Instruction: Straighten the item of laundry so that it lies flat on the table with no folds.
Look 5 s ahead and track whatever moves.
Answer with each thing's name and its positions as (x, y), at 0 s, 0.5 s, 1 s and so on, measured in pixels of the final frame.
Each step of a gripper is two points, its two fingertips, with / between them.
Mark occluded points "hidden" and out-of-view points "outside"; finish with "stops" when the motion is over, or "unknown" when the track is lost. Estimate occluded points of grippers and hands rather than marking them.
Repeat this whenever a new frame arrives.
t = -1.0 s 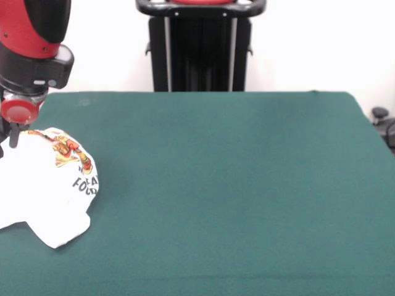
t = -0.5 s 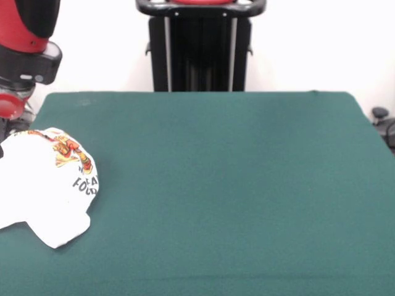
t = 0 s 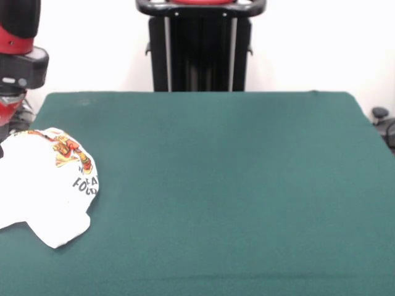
white T-shirt with food print: (42, 184) (44, 186) (49, 192) (64, 203) (94, 209) (134, 209) (161, 203) (168, 199) (166, 198) stops
gripper: outside (20, 175)/(29, 163) (25, 181)/(35, 169) (47, 186)/(58, 175) (92, 189)/(102, 178) (142, 188)/(150, 176) (209, 165)/(213, 153) (253, 139)/(254, 127) (212, 173)/(214, 161) (112, 185)/(121, 171) (17, 178)/(33, 164)

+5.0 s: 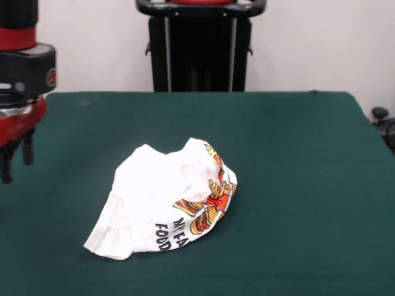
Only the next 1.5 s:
gripper: (17, 178)/(33, 164) outside outside outside

